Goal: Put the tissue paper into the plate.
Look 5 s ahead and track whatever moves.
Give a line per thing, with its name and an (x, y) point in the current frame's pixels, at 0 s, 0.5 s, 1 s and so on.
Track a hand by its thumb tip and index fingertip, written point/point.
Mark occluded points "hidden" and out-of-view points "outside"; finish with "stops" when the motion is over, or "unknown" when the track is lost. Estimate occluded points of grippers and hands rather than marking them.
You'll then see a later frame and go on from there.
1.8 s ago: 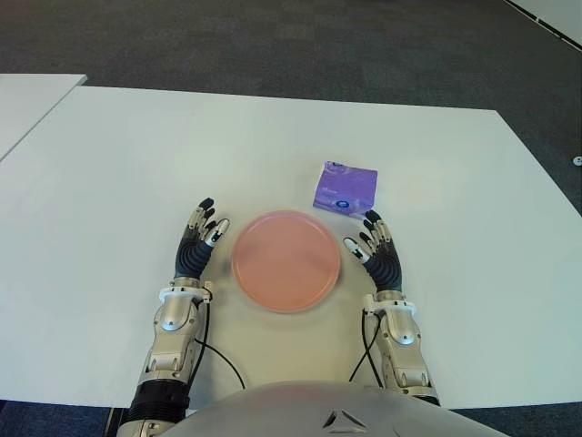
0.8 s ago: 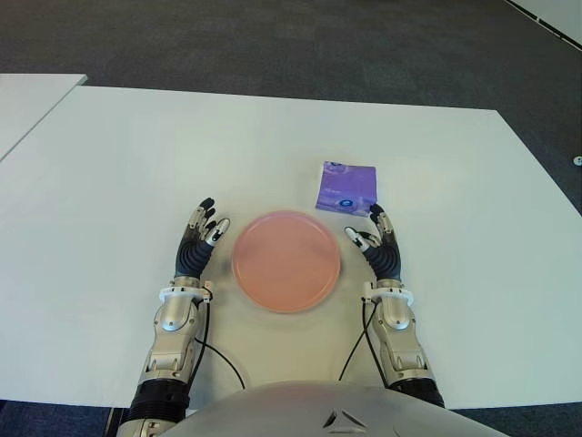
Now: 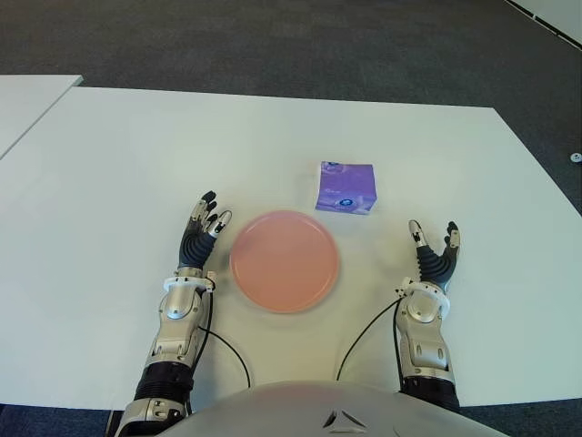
right robot hand: (412, 221)/(452, 223) (442, 122)/(519, 90) (384, 90)/(462, 15) (350, 119)/(394, 38) (338, 161)/(351, 97) (336, 189)/(331, 139) (345, 194)/(340, 149) (347, 196)/(342, 154) (343, 198)/(338, 155) (341, 202)/(333, 160) (338, 205)/(329, 164)

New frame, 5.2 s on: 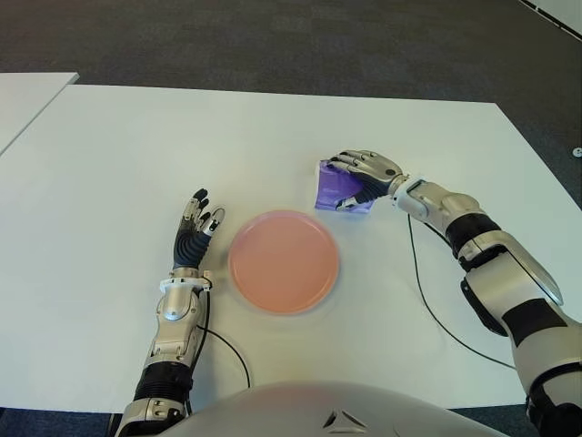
purple tissue pack: (346, 188) (346, 187) (346, 186) (346, 185) (346, 186) (346, 186) (344, 187) (341, 190) (337, 193) (334, 196) (333, 197)
right robot hand: (336, 207)/(327, 165) (334, 209)/(328, 166) (333, 209)/(330, 166) (333, 208)/(332, 165) (333, 209)/(332, 166) (332, 209)/(332, 166) (329, 206)/(332, 166) (325, 207)/(331, 169) (321, 209)/(330, 172) stops

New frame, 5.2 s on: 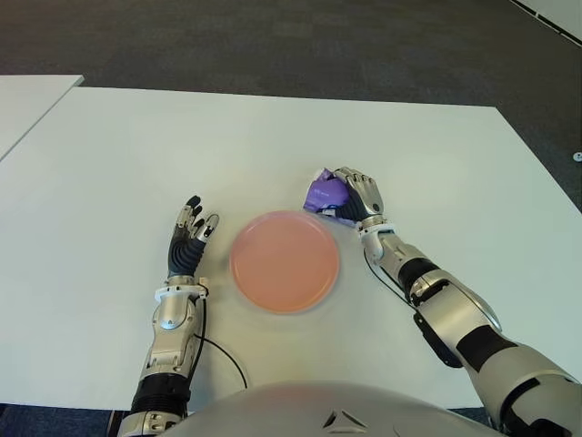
purple tissue pack: (334, 197) (343, 175) (338, 130) (309, 168) (293, 224) (287, 250) (287, 251) (287, 246) (289, 247) (291, 251) (292, 253)
right robot hand: (318, 212)/(330, 175) (326, 191)/(341, 153) (317, 157)/(338, 106) (295, 203)/(305, 146) (288, 257)/(282, 203) (285, 275)/(275, 230) (283, 275)/(273, 232) (281, 270)/(272, 227) (283, 272)/(272, 227) (285, 276)/(273, 230) (294, 272)/(280, 225)

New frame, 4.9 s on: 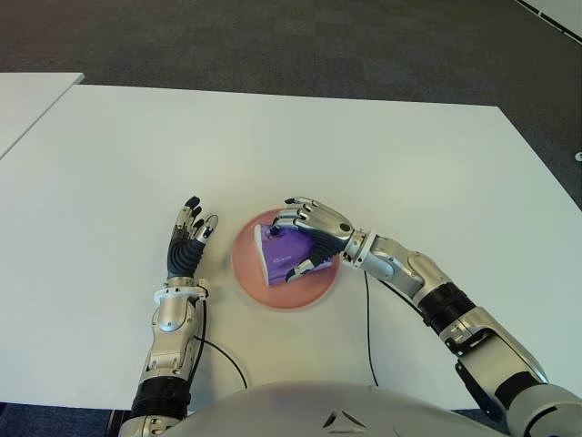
right robot hand: (287, 279)/(274, 231) (319, 246)/(307, 198) (351, 214)/(340, 164) (383, 182)/(374, 130) (383, 192)/(374, 148) (384, 191)/(376, 147) (375, 194)/(372, 154) (355, 201)/(361, 174) (346, 204)/(359, 181) stops

